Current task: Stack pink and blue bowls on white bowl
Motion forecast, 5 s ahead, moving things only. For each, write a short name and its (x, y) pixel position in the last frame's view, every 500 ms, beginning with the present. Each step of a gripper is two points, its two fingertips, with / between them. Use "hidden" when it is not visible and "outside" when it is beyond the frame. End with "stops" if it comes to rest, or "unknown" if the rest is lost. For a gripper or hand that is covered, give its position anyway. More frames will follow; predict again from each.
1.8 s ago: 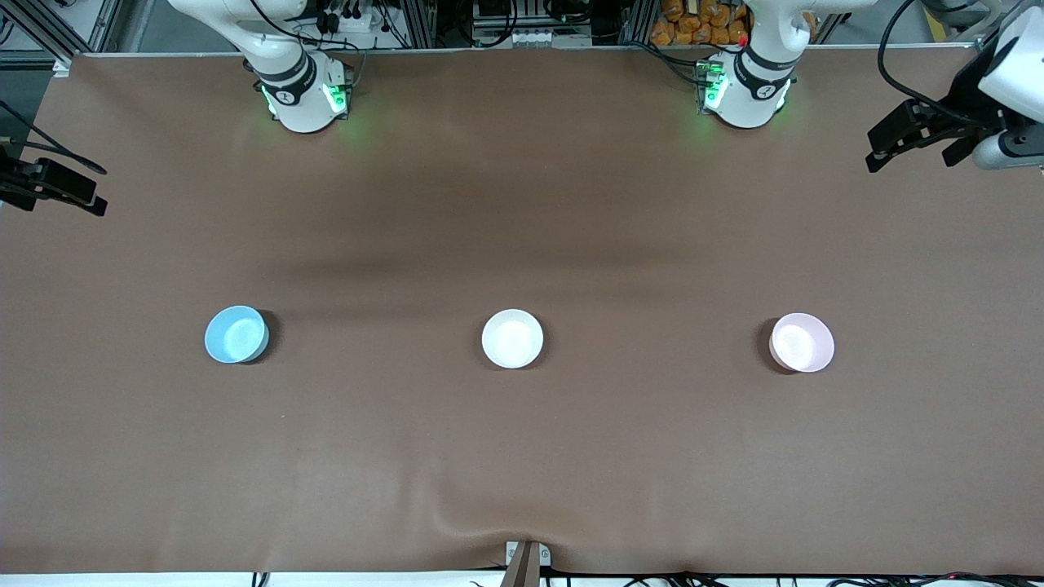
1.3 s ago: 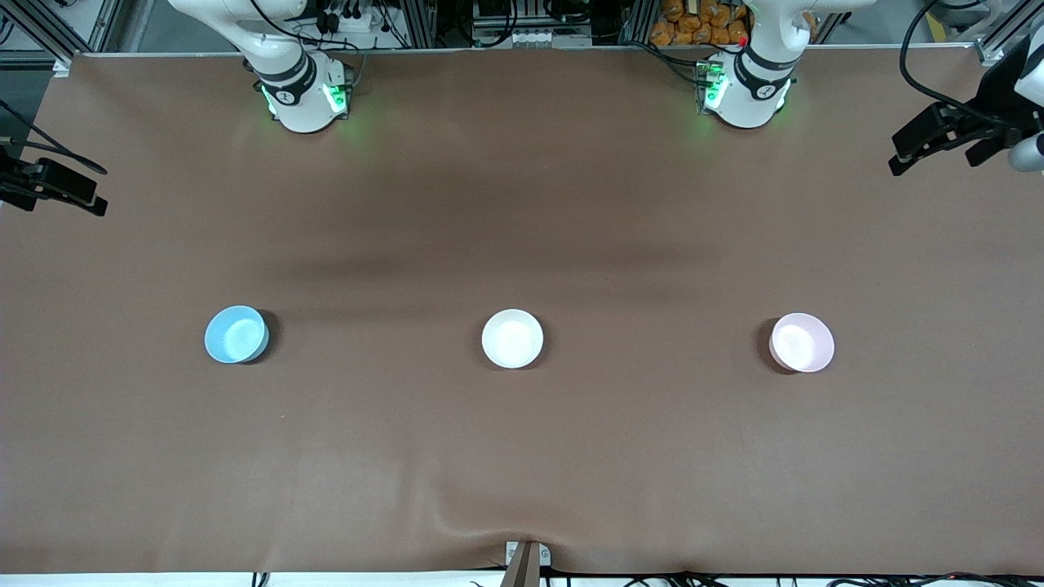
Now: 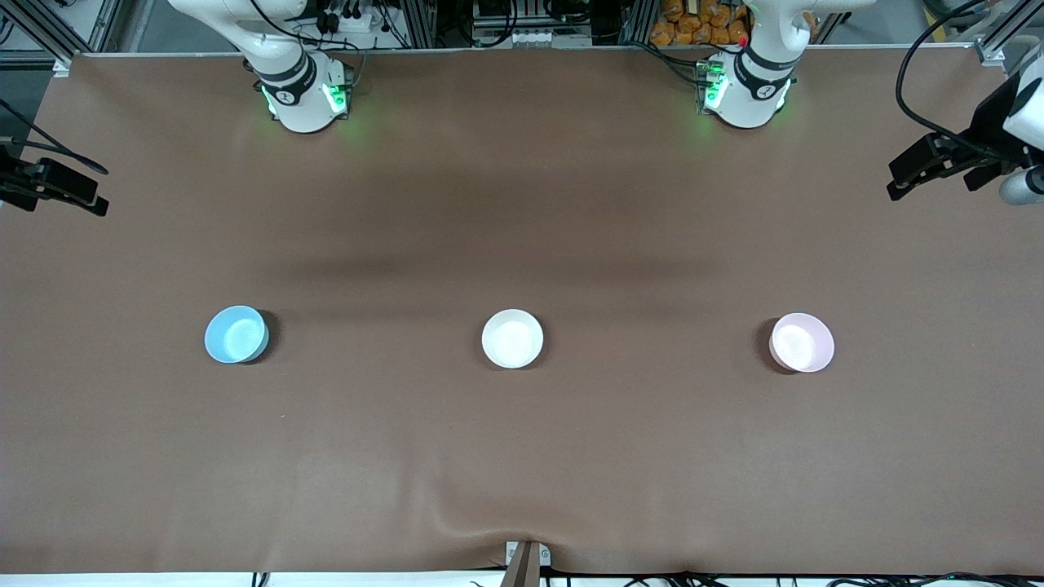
robot's left gripper: (894, 194)/(964, 185) (888, 206)/(957, 196) (886, 219)/(953, 208) (884, 226)/(950, 216) (876, 240)/(939, 229) (852, 279)/(906, 269) (821, 320)/(865, 307) (819, 345)/(856, 332) (814, 348)/(850, 338) (814, 345)/(834, 342) (824, 350)/(825, 349)

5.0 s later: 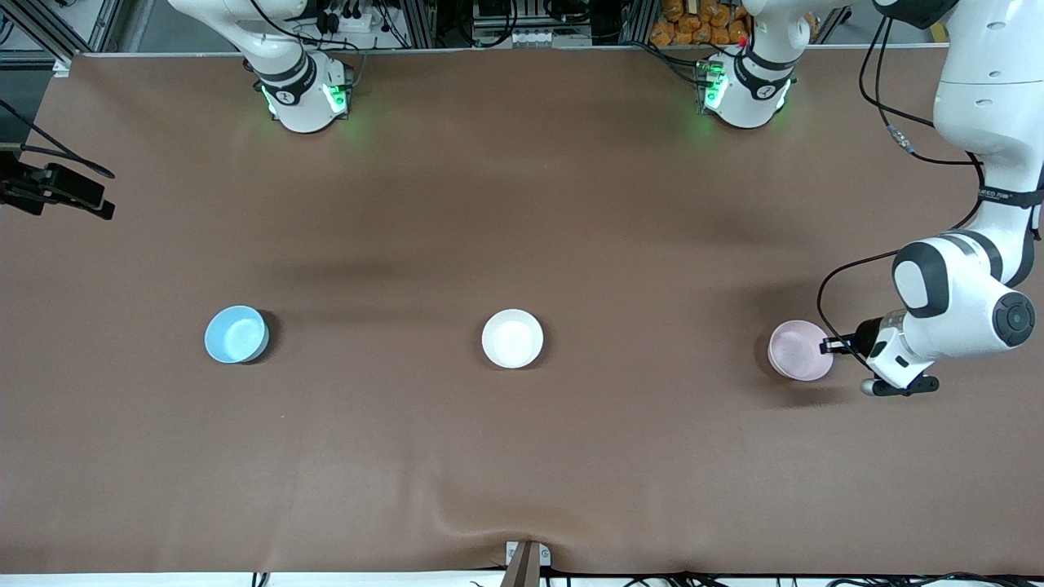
pink bowl: (801, 351) (783, 331) (698, 302) (614, 295) (541, 292) (526, 306) (514, 319) (514, 329) stops
blue bowl: (237, 334) (237, 334) (237, 334) (237, 334) (237, 334) (237, 334) (237, 334) (237, 334) (237, 332) (240, 331) (278, 334)
robot's left gripper: (824, 350)/(825, 349) (812, 333)/(813, 333) (725, 299)/(726, 299) (624, 274)/(625, 274) (564, 284)/(565, 283) (536, 299)/(537, 298) (536, 309)/(537, 308) (535, 314)/(536, 314) (521, 326)/(544, 317) (563, 334)/(609, 320) (728, 257)/(792, 250)
robot's right gripper: (44, 210)/(109, 213) (24, 256)/(87, 264) (67, 290)/(124, 298) (119, 296)/(171, 301) (146, 308)/(197, 311) (156, 328)/(202, 327) (175, 324)/(218, 325) (190, 323)/(230, 325) (200, 327)/(228, 329) (214, 331)/(215, 331) (248, 339)/(249, 339)

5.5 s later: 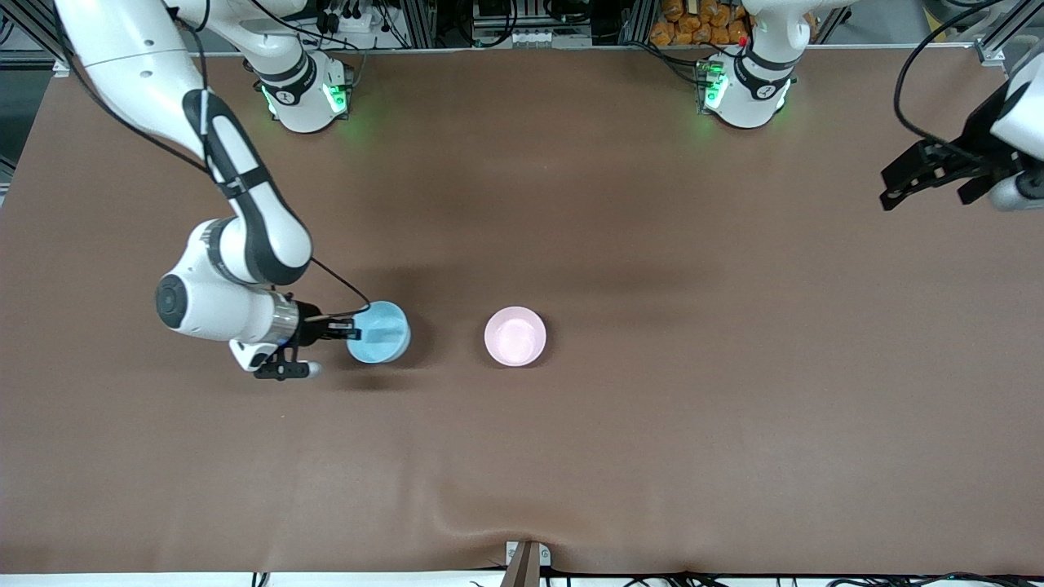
blue bowl: (378, 333) (435, 329) (484, 322) (502, 328) (511, 334) stops
robot's left gripper: (883, 206)/(954, 199) (922, 168)/(995, 158) (918, 167)/(992, 158) (915, 166)/(989, 158) (911, 163)/(985, 156) (899, 161)/(973, 156) stops
robot's right gripper: (356, 334)/(357, 334) (408, 331)/(410, 331) (463, 316)/(464, 316) (487, 317)/(488, 317) (485, 330)/(486, 331) (486, 330)/(487, 331) (484, 328)/(487, 329) (465, 321)/(499, 330) (386, 320)/(429, 331) (214, 273)/(262, 280) (94, 226)/(149, 230)

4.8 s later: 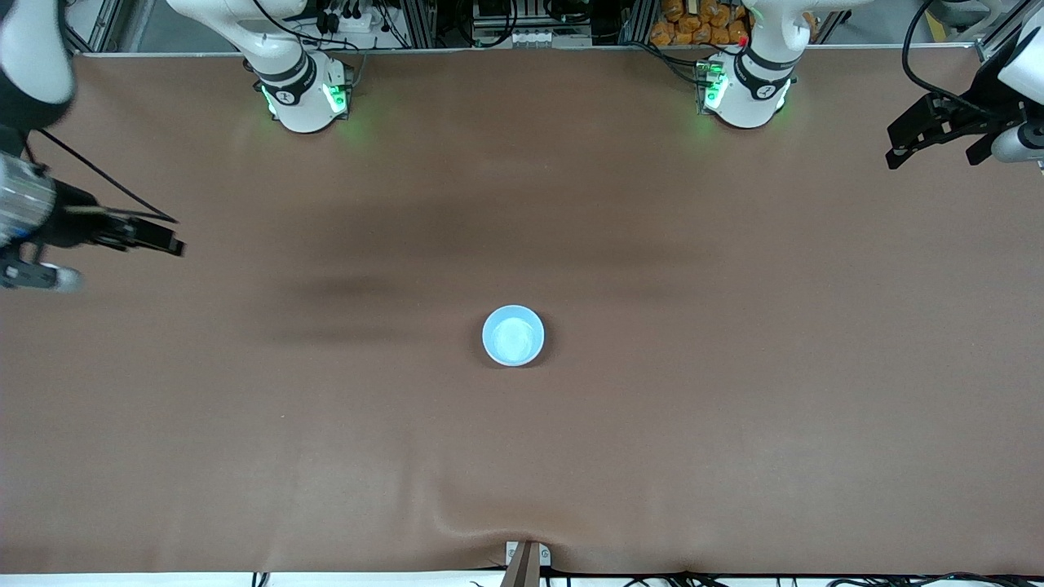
robot's right gripper: (132, 246)/(182, 250) (69, 213)/(129, 216) (46, 211)/(111, 211) (41, 209)/(107, 210) stops

